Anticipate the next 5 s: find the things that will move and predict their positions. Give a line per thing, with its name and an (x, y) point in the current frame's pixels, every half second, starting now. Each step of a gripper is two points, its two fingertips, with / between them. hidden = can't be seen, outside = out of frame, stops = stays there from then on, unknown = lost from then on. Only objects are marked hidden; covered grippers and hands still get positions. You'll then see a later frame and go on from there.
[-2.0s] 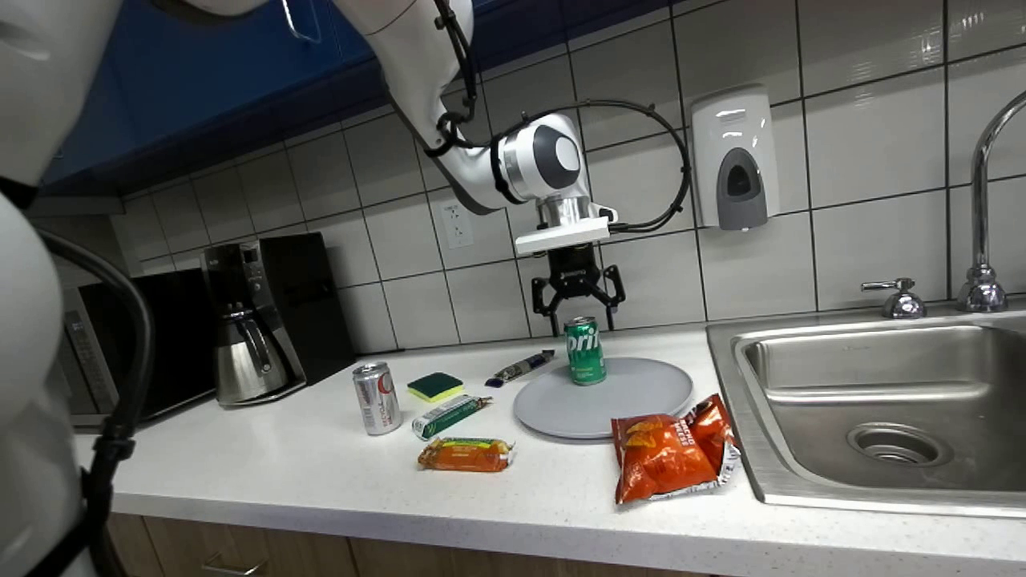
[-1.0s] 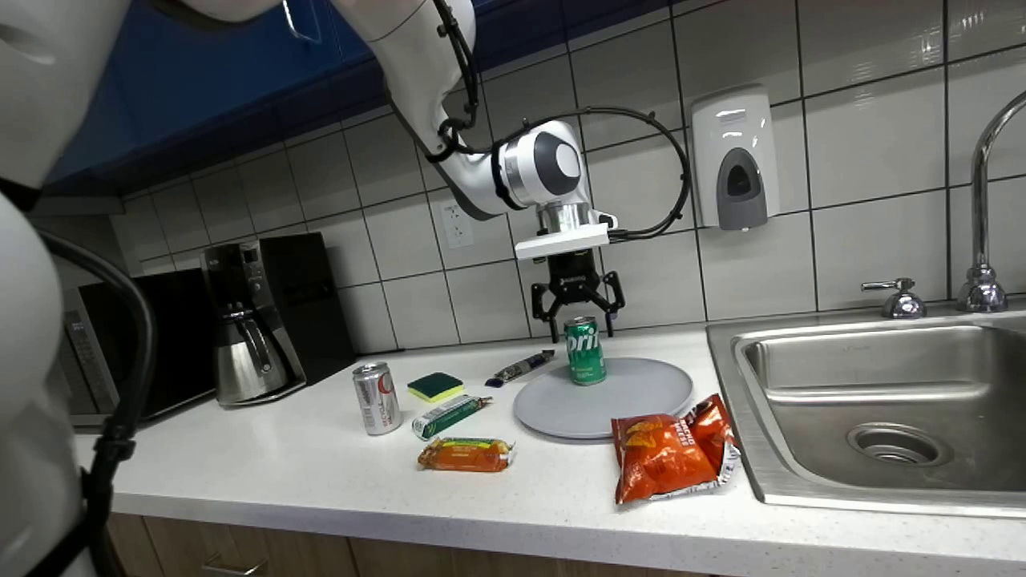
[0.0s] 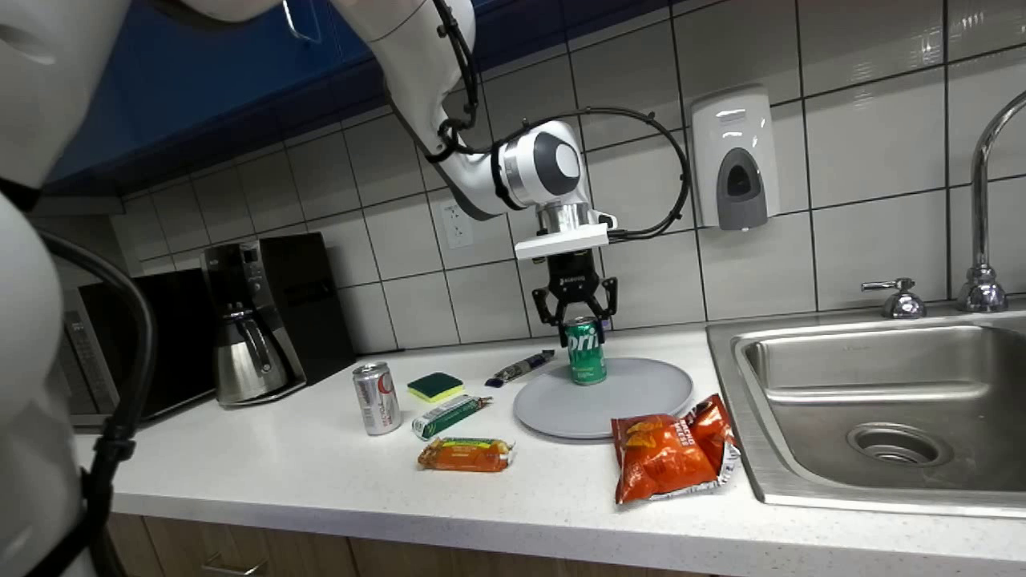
green Sprite can: (587, 351) (589, 344) (594, 334) (598, 325) (601, 323) (604, 329) stops
gripper: (602, 343)/(568, 348) (605, 336)/(571, 340) (611, 327)/(578, 332) (614, 317)/(582, 322) (616, 314)/(584, 319) (619, 321)/(588, 326) (621, 325)/(591, 330) (622, 327)/(591, 332) (624, 328)/(592, 333) (625, 328)/(594, 332) (633, 322)/(586, 329)

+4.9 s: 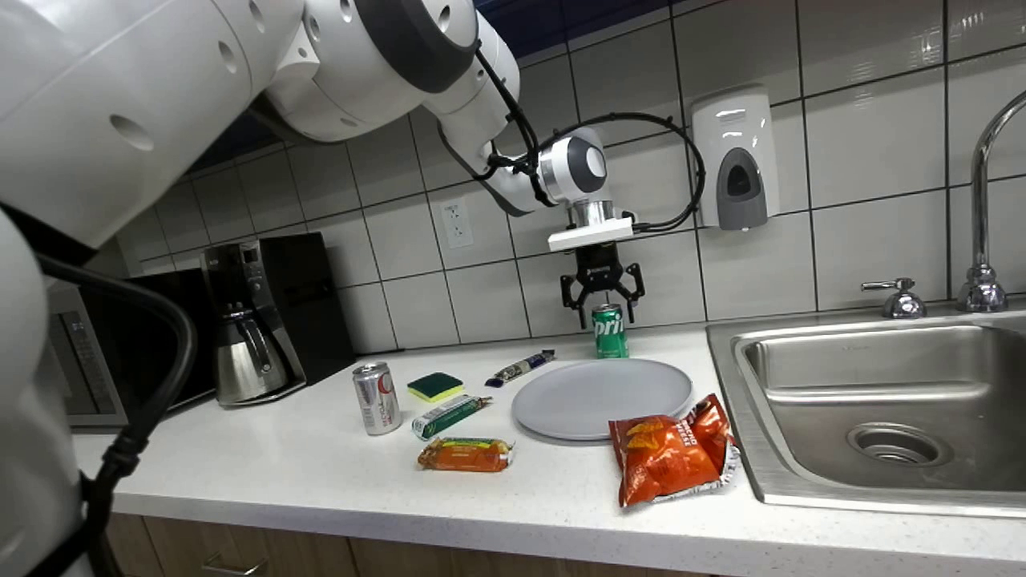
gripper: (632, 324)/(588, 330) (632, 321)/(585, 327) (628, 316)/(581, 322) (620, 313)/(572, 318) (596, 320)/(548, 322) (590, 322)/(542, 324) (590, 322)/(542, 324) (584, 330)/(536, 331) (563, 337)/(517, 340) (550, 343)/(508, 347) (542, 353)/(502, 356)

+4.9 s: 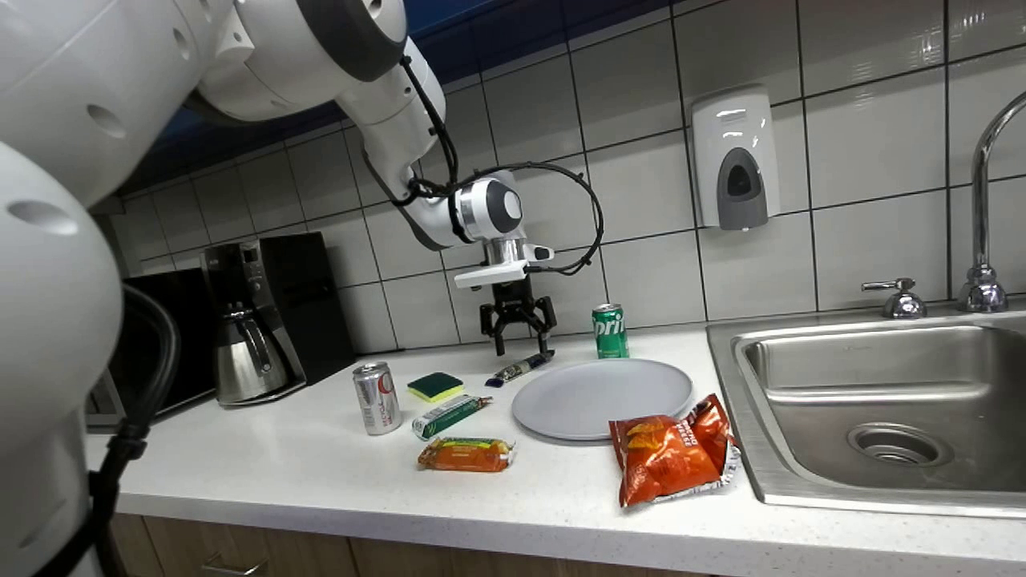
dark blue snack bar: (519, 367) (519, 367) (519, 367) (519, 367) (519, 367) (519, 366) (519, 360) (513, 349) (508, 346) (508, 351) (518, 351)
gripper: (543, 352)/(503, 355) (540, 361)/(501, 363) (540, 363)/(501, 365) (540, 362)/(502, 364) (535, 366)/(507, 367) (527, 368)/(515, 368) (526, 361)/(514, 362) (521, 348)/(509, 349) (515, 347)/(503, 347) (515, 352)/(503, 351) (523, 352)/(512, 351)

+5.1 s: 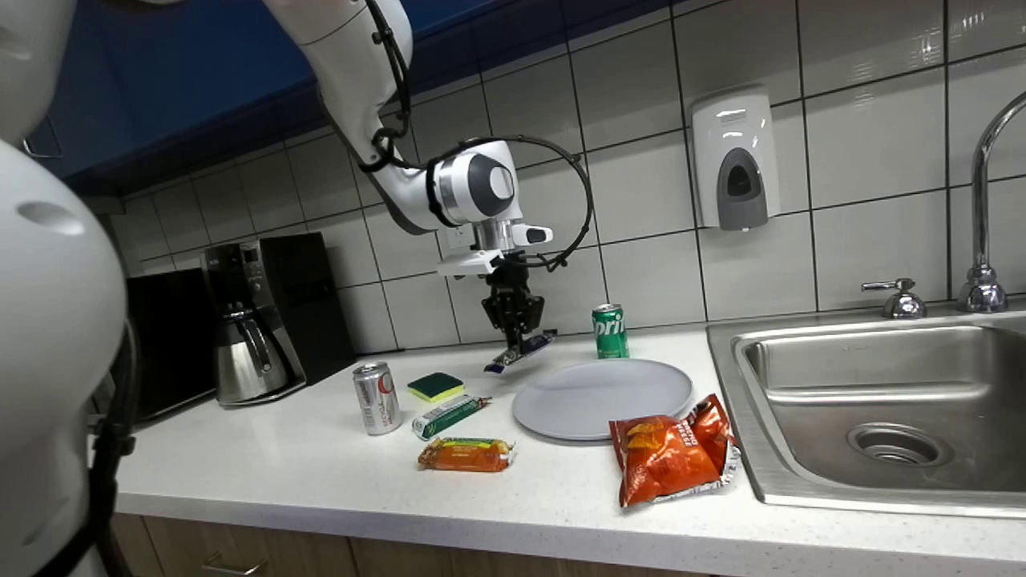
dark blue snack bar: (519, 351) (540, 359) (554, 366) (559, 374) (562, 380) stops
gripper: (526, 353)/(515, 352) (549, 362)/(538, 361) (561, 368)/(551, 366) (566, 377)/(556, 375) (568, 380)/(553, 376) (553, 364)/(523, 357) (528, 356)/(497, 351) (499, 368)/(467, 363) (482, 375)/(449, 370) (473, 381)/(438, 377) (469, 397)/(433, 392)

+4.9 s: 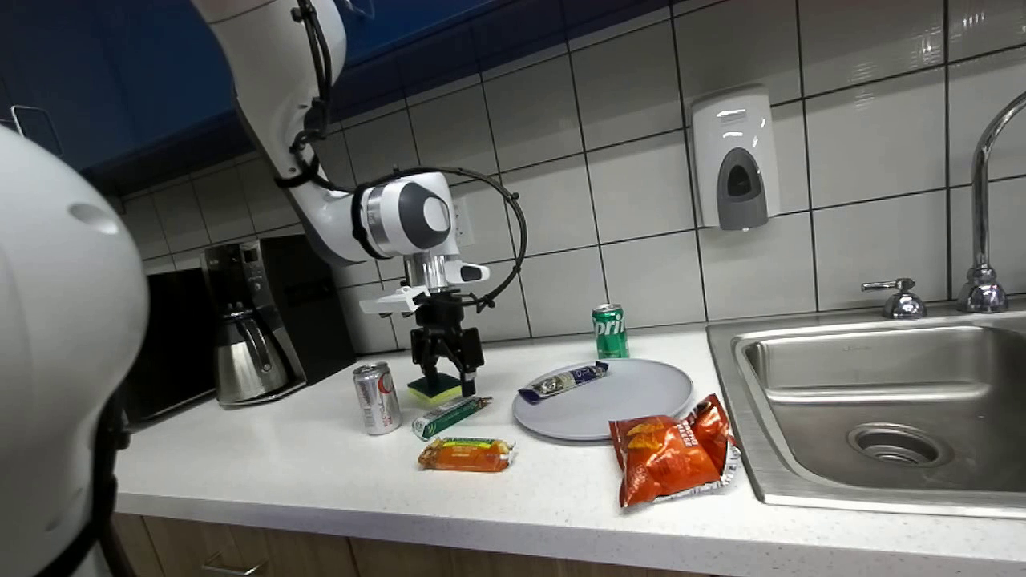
green snack bar: (449, 415) (449, 415) (449, 415) (449, 415) (449, 415) (452, 416) (455, 409) (467, 384) (493, 373) (521, 369) (542, 371)
gripper: (469, 395)/(433, 390) (468, 405)/(431, 401) (468, 410)/(431, 406) (469, 417)/(431, 413) (470, 413)/(431, 409) (460, 418)/(440, 416) (461, 410)/(444, 408) (472, 385)/(455, 384) (499, 374)/(483, 372) (525, 372)/(511, 369) (545, 373)/(532, 370)

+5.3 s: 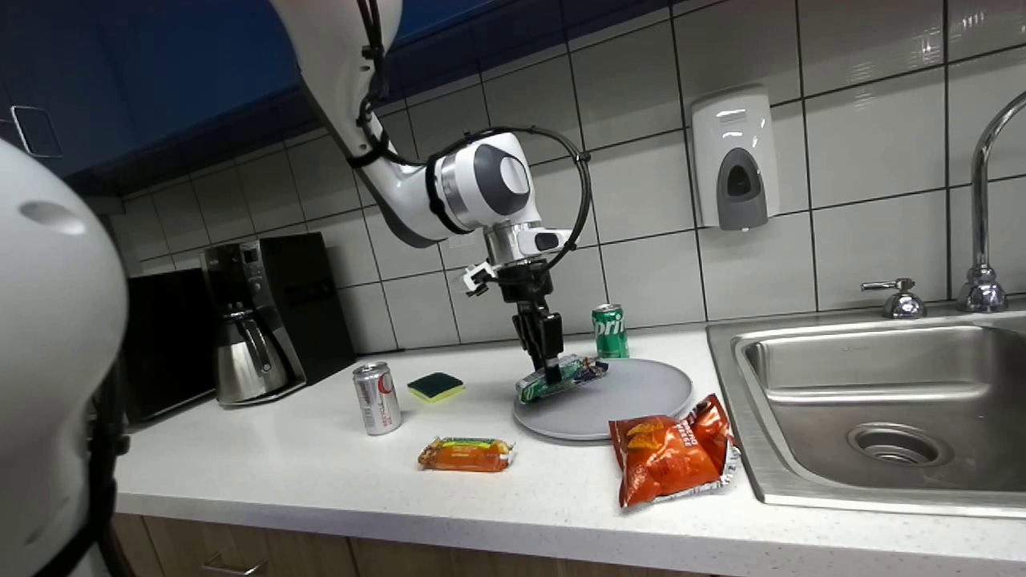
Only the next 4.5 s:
green snack bar: (555, 378) (561, 395) (566, 402) stops
gripper: (555, 382)/(544, 378) (564, 398)/(552, 394) (562, 386)/(538, 378) (534, 373)/(508, 367) (526, 371)/(498, 365) (524, 373)/(497, 368) (504, 379)/(489, 370) (480, 387)/(472, 375) (461, 402)/(458, 387) (453, 427)/(455, 408)

